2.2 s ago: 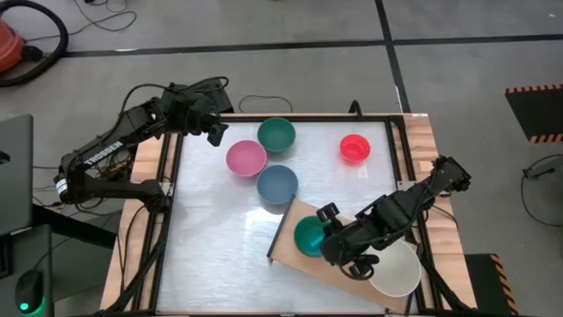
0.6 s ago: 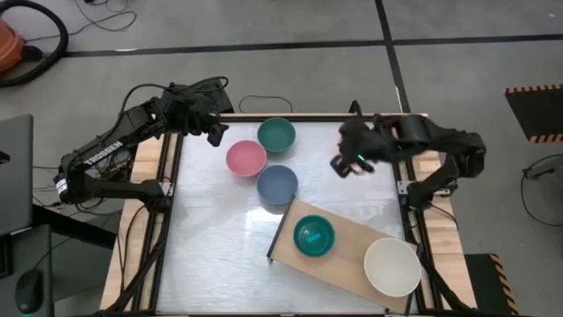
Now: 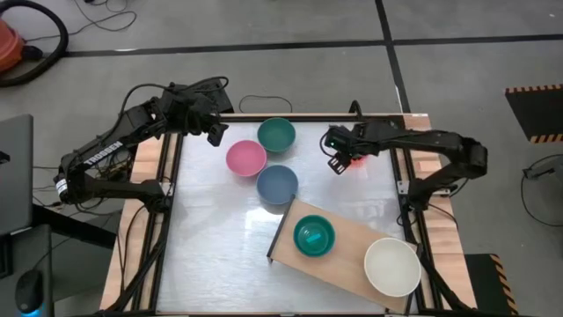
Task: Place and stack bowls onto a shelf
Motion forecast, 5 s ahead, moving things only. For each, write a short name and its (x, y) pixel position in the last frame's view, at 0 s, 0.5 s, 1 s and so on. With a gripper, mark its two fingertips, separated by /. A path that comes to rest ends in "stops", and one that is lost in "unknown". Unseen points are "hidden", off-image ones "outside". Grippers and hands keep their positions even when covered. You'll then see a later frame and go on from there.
small red bowl: (355, 148) (355, 149) (344, 144) (333, 139) (322, 134) (321, 189) (320, 222) (318, 230) stops
robot's right gripper: (342, 156)/(351, 148) (335, 157)/(345, 149) (341, 161)/(345, 158) (334, 156)/(335, 156) (318, 152)/(318, 152) (331, 216)/(330, 215) (328, 248)/(328, 247) (329, 254)/(328, 253) (329, 251)/(329, 251) (332, 247)/(332, 247) (329, 246)/(329, 246)

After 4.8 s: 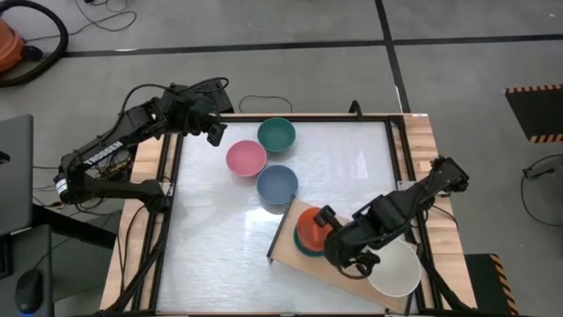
blue bowl: (277, 184) (277, 184) (277, 184) (277, 184) (277, 184) (277, 184) (277, 184) (277, 184) (276, 186) (279, 164) (284, 136)
robot's left gripper: (218, 119)/(227, 125) (218, 118)/(227, 125) (218, 118)/(227, 125) (218, 118)/(227, 125) (219, 123)/(227, 130) (216, 127)/(224, 134) stops
robot's right gripper: (329, 247)/(329, 246) (330, 247)/(329, 245) (329, 246)/(327, 244) (329, 253)/(322, 242) (299, 180)/(300, 168) (261, 159)/(263, 145) (267, 178)/(267, 166) (273, 174)/(272, 163) (277, 167)/(277, 166) (279, 154)/(279, 153) (288, 116)/(289, 116)

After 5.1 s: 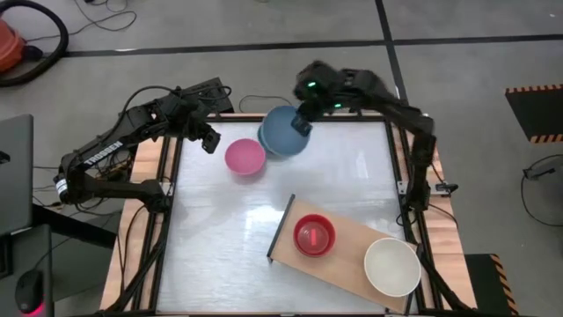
blue bowl: (285, 130) (338, 176) (382, 216) (389, 234) (395, 252) (399, 261) stops
robot's left gripper: (212, 127)/(220, 135) (212, 127)/(220, 135) (212, 127)/(220, 135) (212, 127)/(220, 135) (212, 127)/(220, 135) (213, 126)/(221, 133) (214, 127)/(222, 134) (217, 130)/(224, 138) (219, 127)/(226, 135) (219, 131)/(226, 140) (235, 160)/(238, 171)
robot's right gripper: (296, 113)/(296, 112) (352, 150)/(352, 149) (387, 204)/(387, 204) (411, 241)/(411, 241) (410, 240)/(411, 240) (414, 243)/(414, 242) (409, 243)/(414, 238) (416, 247)/(418, 244) (426, 251)/(427, 250) (426, 251)/(428, 250) (425, 244)/(426, 243)

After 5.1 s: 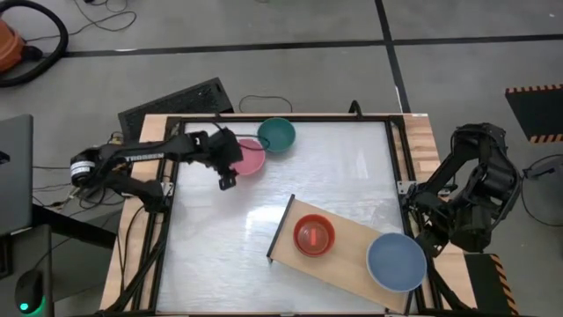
pink bowl: (245, 157) (245, 157) (237, 157) (235, 172) (236, 190) (249, 214) (258, 223) (262, 222) (265, 221) (267, 207) (313, 218)
robot's left gripper: (238, 162)/(241, 173) (243, 169)/(243, 180) (242, 177)/(242, 177) (242, 182)/(242, 182) (210, 204)/(210, 204) (223, 224)/(223, 224) (228, 227)/(228, 227) (232, 224)/(232, 224) (241, 220)/(241, 220) (266, 199)/(250, 209) (271, 154)/(256, 166)
robot's right gripper: (425, 244)/(425, 243) (423, 244)/(424, 244) (410, 241)/(410, 240) (376, 218)/(377, 215) (323, 176)/(321, 162) (288, 185)/(279, 171) (289, 204)/(278, 192) (290, 210)/(283, 202) (295, 218)/(294, 217) (294, 219)/(293, 219) (306, 220)/(305, 219)

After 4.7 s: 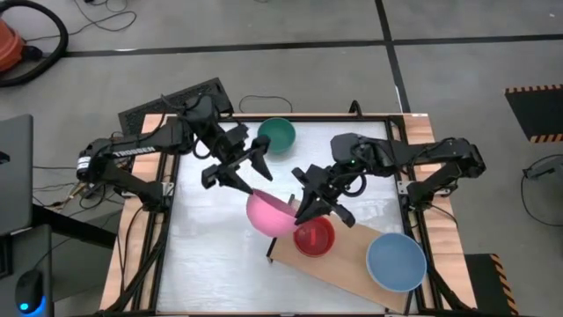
pink bowl: (271, 213) (341, 221) (392, 234) (401, 244) (401, 253) (399, 262) (398, 264) (398, 263) (400, 257) stops
robot's left gripper: (270, 181)/(253, 193) (265, 138)/(252, 150) (261, 138)/(250, 149) (263, 138)/(254, 149) (263, 137)/(255, 149) (264, 136)/(256, 148) (262, 139)/(256, 151) stops
robot's right gripper: (295, 222)/(294, 222) (336, 221)/(336, 220) (398, 243)/(398, 242) (405, 254)/(405, 253) (400, 272)/(400, 271) (396, 275)/(399, 263) (398, 278)/(398, 277) (389, 281)/(390, 279) (389, 283)/(390, 282) (391, 284)/(391, 283) (358, 230)/(358, 229)

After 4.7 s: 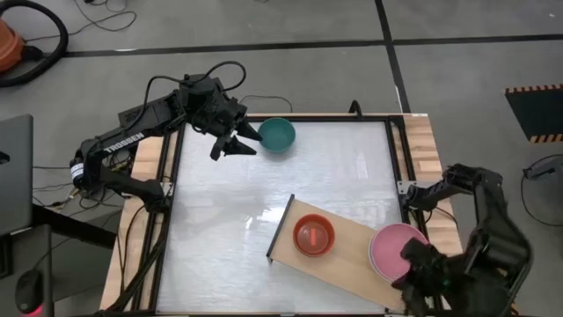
large green bowl: (276, 135) (276, 135) (276, 135) (274, 134) (272, 133) (259, 136) (239, 155) (221, 186) (225, 209) (234, 214) (244, 219)
robot's left gripper: (262, 140)/(257, 152) (263, 145)/(257, 156) (252, 141)/(251, 156) (265, 147)/(260, 161) (265, 142)/(262, 151) (255, 148)/(255, 148) (236, 174)/(235, 174) (182, 204)/(182, 204) (204, 224)/(204, 224) (204, 223)/(204, 223) (212, 222)/(212, 222)
robot's right gripper: (393, 283)/(393, 282) (347, 213)/(347, 213) (308, 152)/(310, 149) (309, 137)/(314, 130) (315, 147)/(320, 141) (316, 153)/(320, 146) (298, 173)/(298, 165) (278, 170)/(269, 145) (266, 189)/(253, 167) (271, 208)/(258, 187) (272, 215)/(267, 208)

